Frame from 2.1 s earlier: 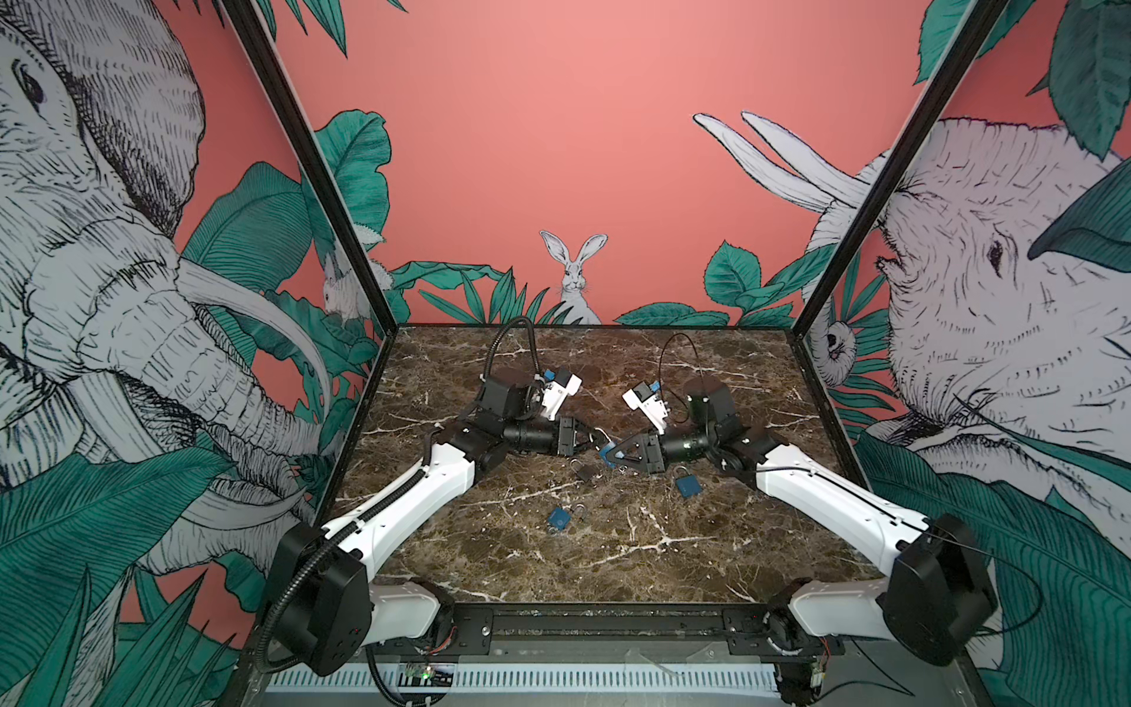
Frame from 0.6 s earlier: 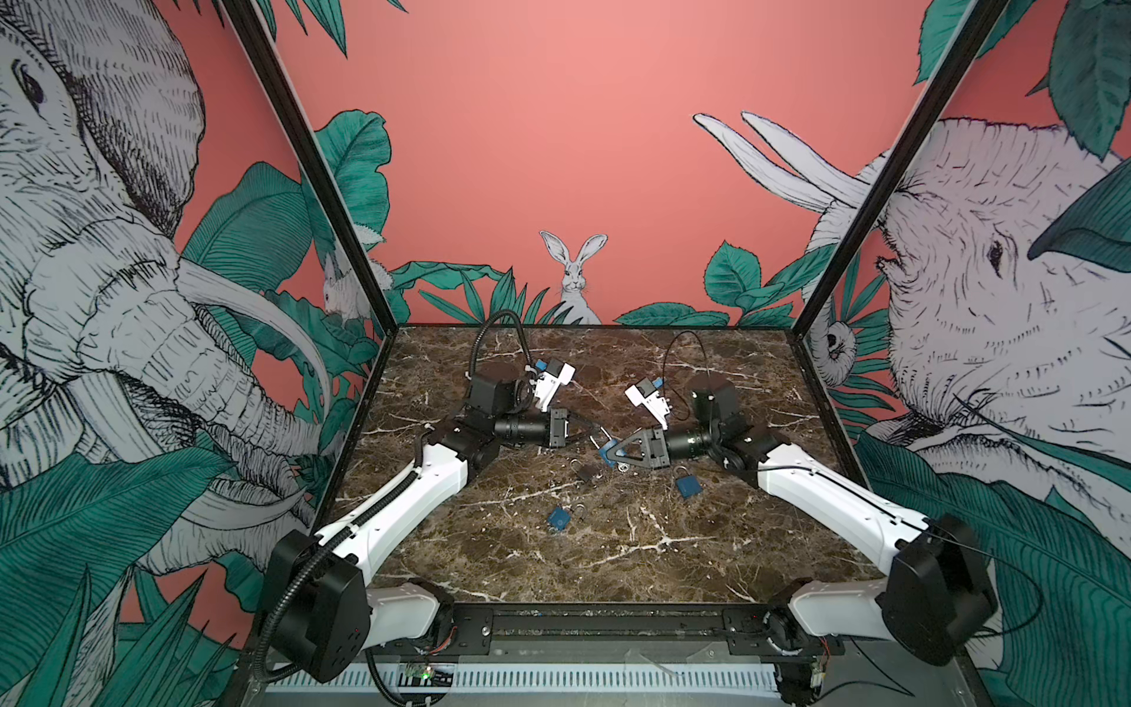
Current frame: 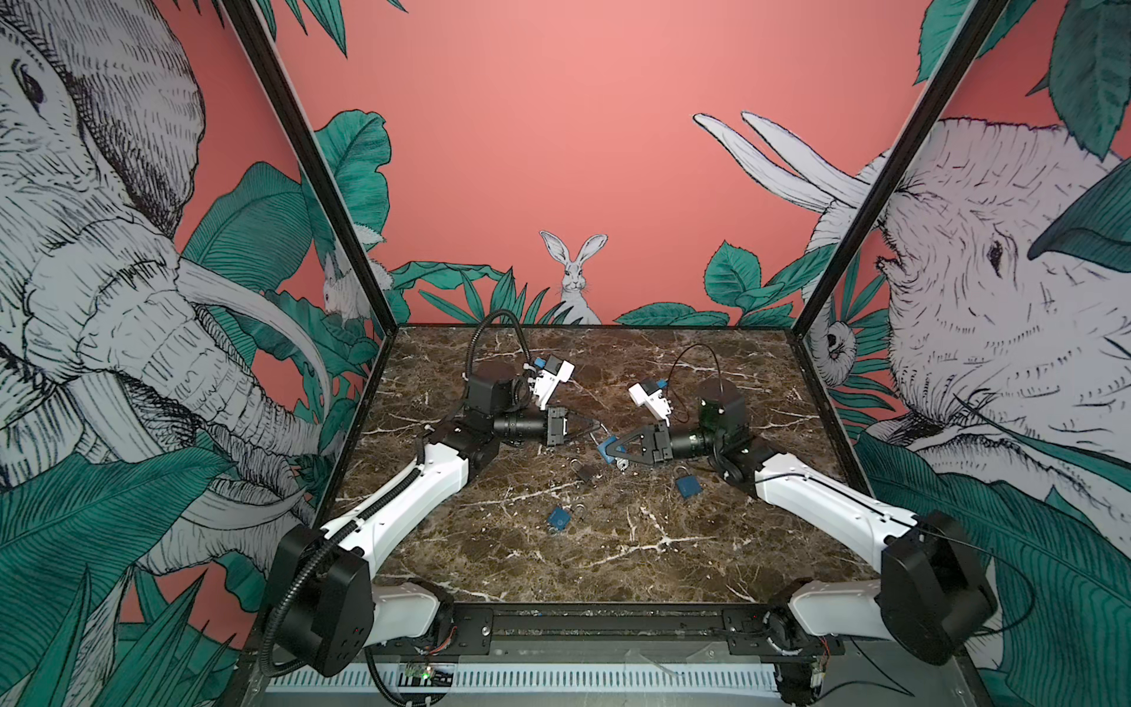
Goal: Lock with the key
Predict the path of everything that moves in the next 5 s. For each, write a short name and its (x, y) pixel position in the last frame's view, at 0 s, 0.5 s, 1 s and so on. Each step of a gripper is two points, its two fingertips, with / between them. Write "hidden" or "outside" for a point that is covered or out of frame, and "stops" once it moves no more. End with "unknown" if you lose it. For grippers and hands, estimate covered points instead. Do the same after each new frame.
blue padlock: (608, 444) (608, 444) (609, 445) (610, 453) (612, 463) stops
left gripper: (596, 419)/(592, 433) (594, 421)/(591, 435) (595, 425)/(592, 439) (599, 434)/(598, 448) (605, 445)/(603, 457) (606, 448)/(604, 460) (604, 452)/(602, 464) (601, 456)/(599, 469) (594, 458)/(592, 471) stops
right gripper: (613, 442)/(610, 454) (613, 442)/(610, 454) (614, 443)/(610, 455) (615, 450)/(612, 461) (615, 459)/(614, 470) stops

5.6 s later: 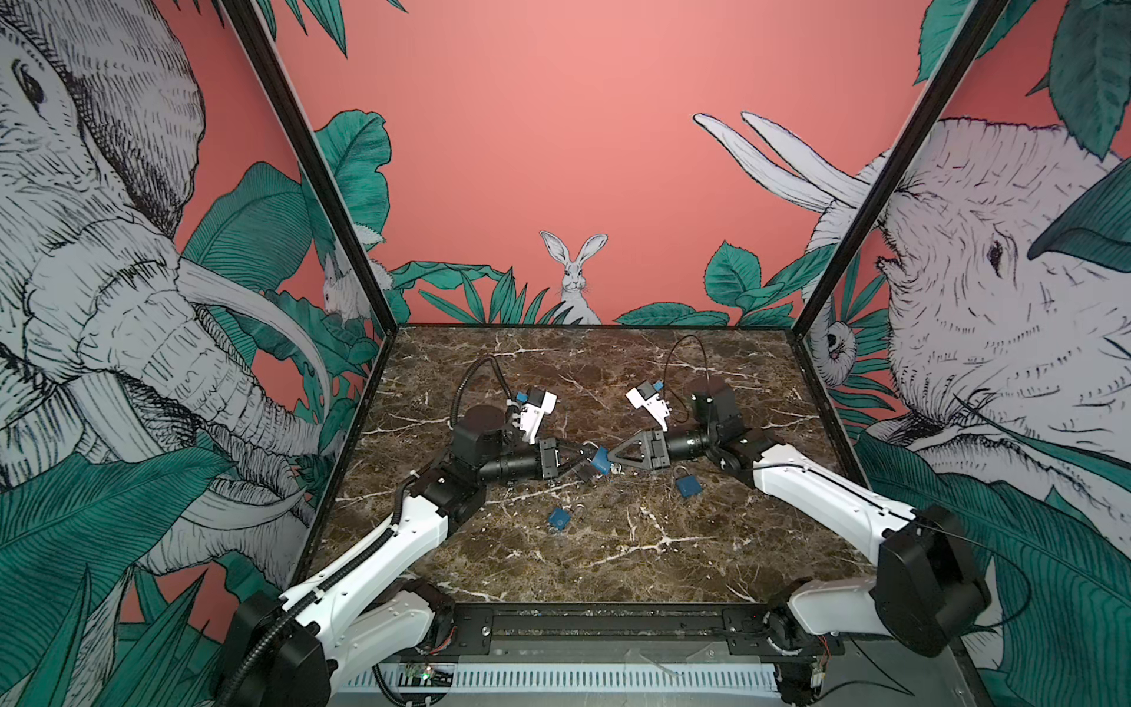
blue padlock: (599, 458) (596, 451) (596, 445) (590, 438) (585, 433) (589, 432) (624, 441) (642, 440) (650, 447) stops
small silver key: (617, 468) (613, 461) (611, 456) (606, 449) (622, 440) (634, 433) hidden hidden hidden hidden hidden
left gripper: (585, 447)/(585, 456) (581, 442)/(581, 451) (580, 437)/(580, 445) (574, 431)/(574, 440) (572, 425)/(572, 433) (580, 422)/(579, 429) (621, 429)/(617, 434) (640, 427)/(636, 433) (649, 435)/(643, 440) (649, 438)/(642, 444) (640, 432)/(634, 437)
right gripper: (611, 454)/(613, 461) (610, 454)/(611, 460) (611, 451)/(611, 456) (608, 447)/(608, 452) (626, 440)/(626, 446) (648, 435)/(648, 442) (681, 435)/(683, 450) (685, 435)/(692, 460) stops

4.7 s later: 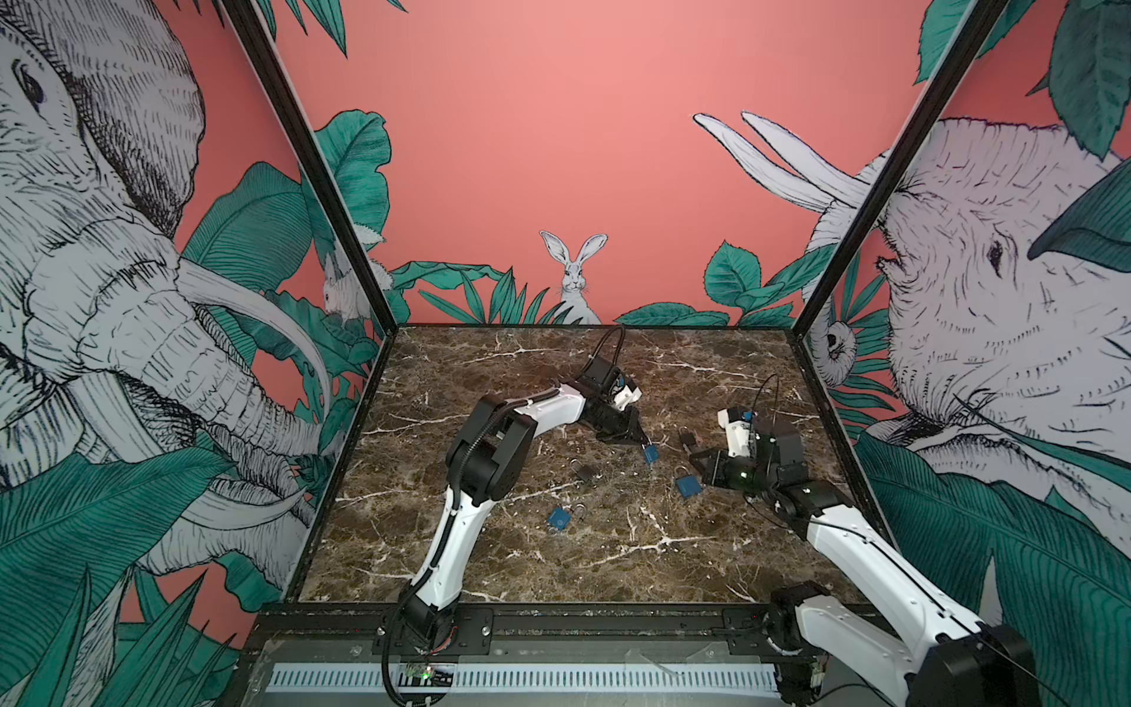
left gripper: (649, 438)/(642, 444) (635, 427)/(629, 432) (621, 416)/(617, 421) (600, 413)/(598, 418) (586, 412)/(584, 417) (584, 414)/(582, 419) (559, 419)/(558, 426) (525, 431)/(522, 440) (512, 438)/(509, 446) stops
right gripper: (686, 435)/(691, 460) (681, 437)/(684, 459) (676, 440)/(677, 458) (668, 440)/(668, 456) (662, 440)/(662, 454) (662, 440)/(662, 454) (645, 448)/(649, 465) (601, 462)/(611, 481) (581, 469)/(593, 487) stops

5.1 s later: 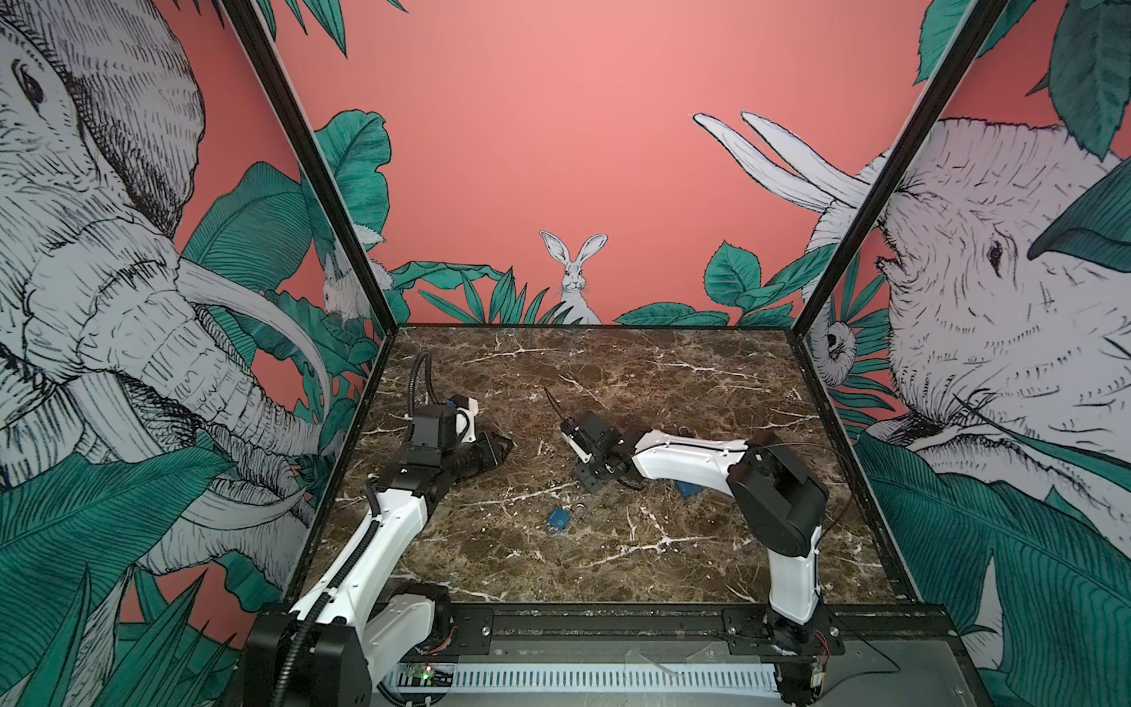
dark grey padlock: (587, 474) (593, 457) (597, 447) (597, 447) (597, 447) (597, 447) (600, 446) (611, 440) (608, 437) stops
left gripper: (512, 442)/(511, 449) (539, 440)/(537, 446) (573, 437)/(571, 442) (594, 430)/(594, 435) (597, 431)/(597, 437) (598, 431)/(598, 437) (599, 429)/(599, 434) (596, 417)/(596, 422) stops
right gripper: (580, 472)/(588, 484) (593, 456)/(593, 466) (601, 447)/(596, 454) (601, 447)/(596, 454) (601, 447)/(596, 454) (601, 447)/(596, 454) (604, 446)/(599, 453) (619, 442)/(615, 449) (619, 438)/(613, 445) (613, 433)/(608, 440) (613, 430)/(608, 437)

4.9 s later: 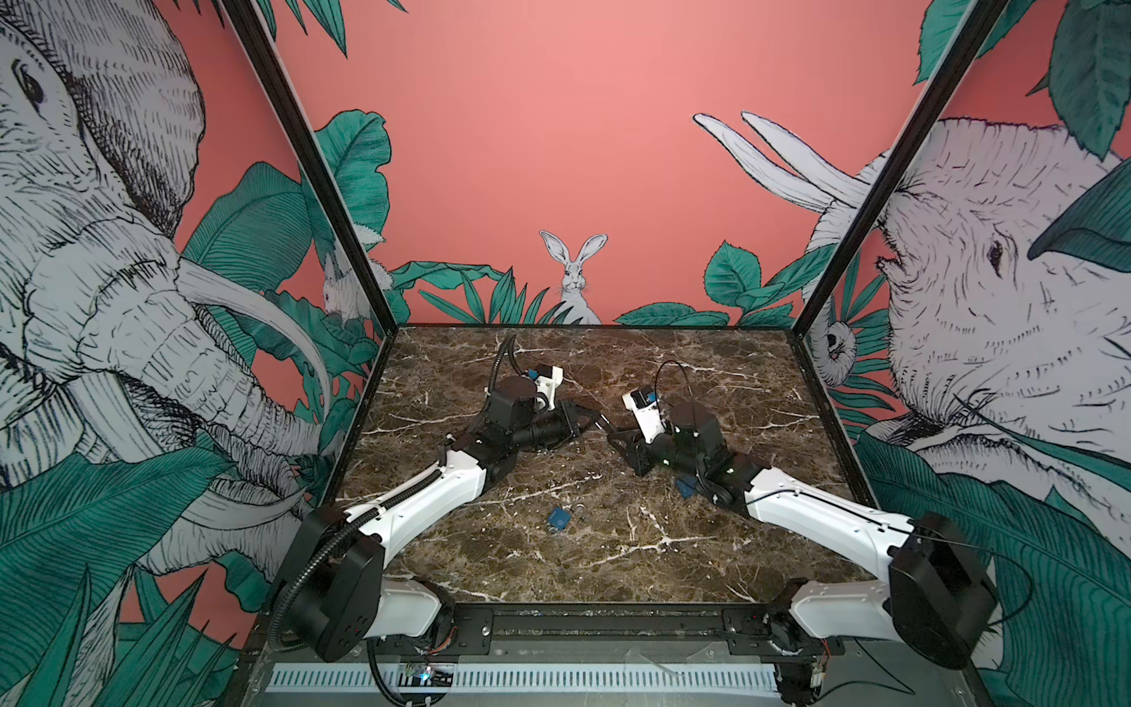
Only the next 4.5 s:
dark grey padlock: (608, 430) (608, 430) (608, 430) (612, 427) (613, 447) stops
right gripper: (613, 430)/(608, 437) (613, 430)/(608, 437) (612, 430)/(606, 437) (616, 427)/(610, 435) (617, 445)/(611, 454) stops

